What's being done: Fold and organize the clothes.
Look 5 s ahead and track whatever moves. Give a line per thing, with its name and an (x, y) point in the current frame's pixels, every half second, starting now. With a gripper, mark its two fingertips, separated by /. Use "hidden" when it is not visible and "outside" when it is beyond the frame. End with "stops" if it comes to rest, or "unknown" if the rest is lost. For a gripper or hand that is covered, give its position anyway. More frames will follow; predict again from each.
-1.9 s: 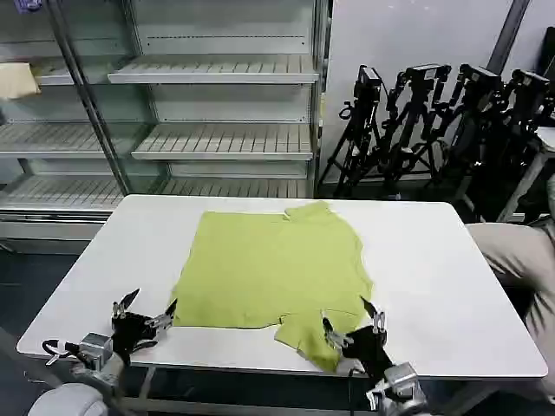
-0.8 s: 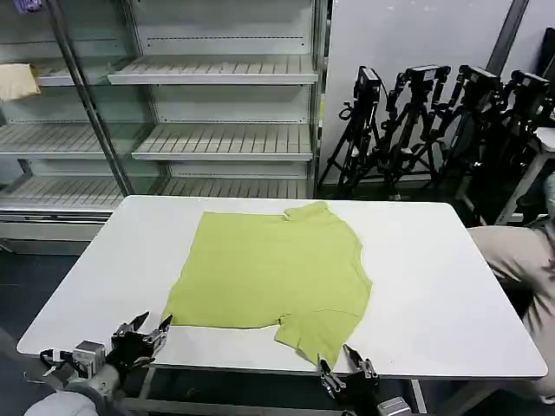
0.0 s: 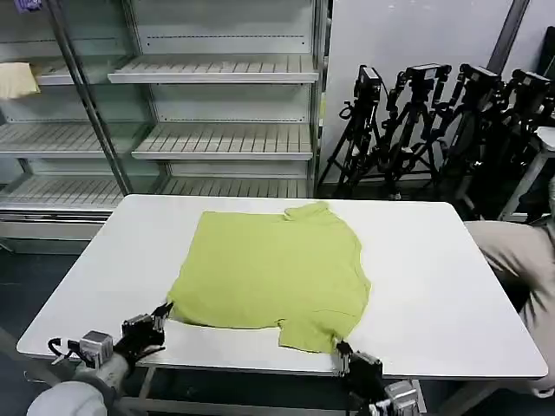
lime green T-shirt: (276, 274) (275, 263) (274, 253) (274, 249) (274, 249) (274, 249) (275, 254) (277, 260) (283, 273) (290, 284) (293, 287)
robot's left gripper: (170, 297)/(171, 297) (176, 262)/(177, 262) (184, 255)/(184, 255) (171, 255)/(198, 255) (162, 252)/(190, 254) (166, 266)/(190, 269) (179, 275)/(180, 275) (179, 282)/(179, 282) (168, 310)/(168, 310) (147, 312)/(179, 319) (164, 284)/(197, 292)
robot's right gripper: (337, 322)/(337, 322) (333, 277)/(333, 277) (335, 250)/(335, 250) (319, 254)/(346, 246) (331, 254)/(358, 246) (356, 275)/(356, 275) (355, 281)/(355, 281) (359, 286)/(359, 286) (369, 309)/(369, 309) (364, 320)/(397, 310) (377, 282)/(411, 274)

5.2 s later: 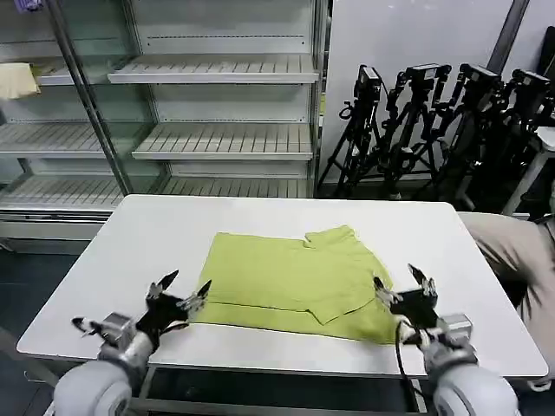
lime green T-shirt: (294, 287) (293, 287) (292, 287) (291, 287) (289, 286) (285, 285) (283, 285) (284, 289) (285, 295) (286, 299) (287, 301)
robot's left gripper: (180, 268)/(211, 276) (200, 231)/(226, 239) (201, 225)/(225, 232) (202, 225)/(225, 231) (217, 231)/(217, 231) (220, 233)/(220, 233) (216, 232)/(217, 232) (209, 242)/(210, 243) (202, 256)/(203, 256) (206, 265)/(206, 265) (205, 267)/(205, 267)
robot's right gripper: (369, 260)/(402, 254) (342, 225)/(370, 222) (338, 221)/(364, 219) (346, 225)/(346, 225) (343, 228)/(343, 228) (340, 229)/(340, 229) (344, 228)/(344, 228) (350, 231)/(350, 231) (355, 248)/(355, 248) (364, 261)/(364, 261) (362, 261)/(362, 261)

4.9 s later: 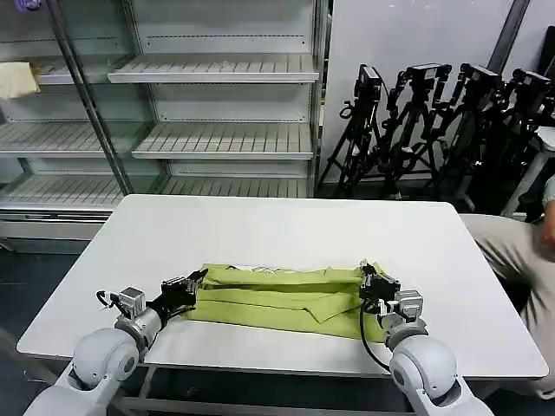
lime green T-shirt: (287, 301) (289, 302) (290, 301) (290, 301) (290, 301) (285, 301) (257, 301) (223, 302) (229, 302) (237, 302) (238, 302)
robot's left gripper: (205, 267)/(206, 267) (205, 269)/(205, 269) (191, 268)/(217, 277) (188, 273)/(216, 275) (204, 285)/(204, 285) (206, 288)/(206, 288) (147, 280)/(147, 280) (136, 259)/(136, 259) (230, 278)/(230, 279) (243, 266)/(273, 281) (230, 245)/(261, 258)
robot's right gripper: (363, 261)/(363, 261) (366, 265)/(366, 265) (351, 273)/(381, 267) (358, 274)/(390, 267) (358, 279)/(390, 271) (358, 277)/(391, 270) (350, 271)/(383, 264) (349, 270)/(382, 264) (374, 271)/(408, 267) (379, 271)/(415, 267) (382, 272)/(417, 269)

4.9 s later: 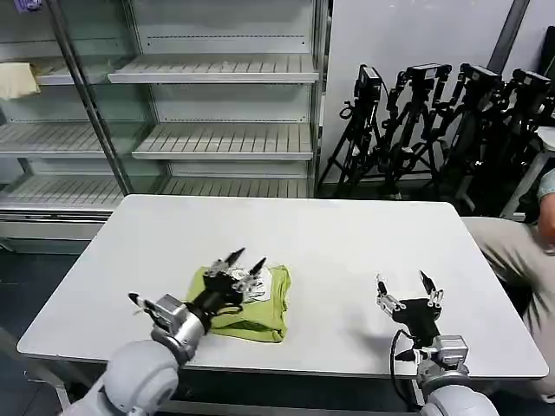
lime green T-shirt: (238, 302) (238, 302) (238, 302) (182, 290) (127, 277) (130, 277) (204, 290) (248, 292) (273, 294) (282, 295) (282, 295)
robot's left gripper: (242, 248)/(273, 263) (186, 268)/(216, 273) (201, 289)/(201, 289) (199, 292)/(199, 292) (114, 260)/(114, 260) (121, 252)/(121, 252) (251, 291)/(251, 292) (284, 271)/(284, 271) (296, 261)/(327, 271) (276, 237)/(307, 246) (202, 226)/(232, 235)
robot's right gripper: (381, 272)/(416, 269) (380, 273)/(415, 269) (385, 269)/(421, 265) (382, 268)/(417, 264) (379, 267)/(413, 262) (369, 271)/(403, 265) (379, 268)/(414, 262) (387, 250)/(422, 244) (392, 235)/(427, 230) (394, 235)/(429, 230) (398, 232)/(433, 226)

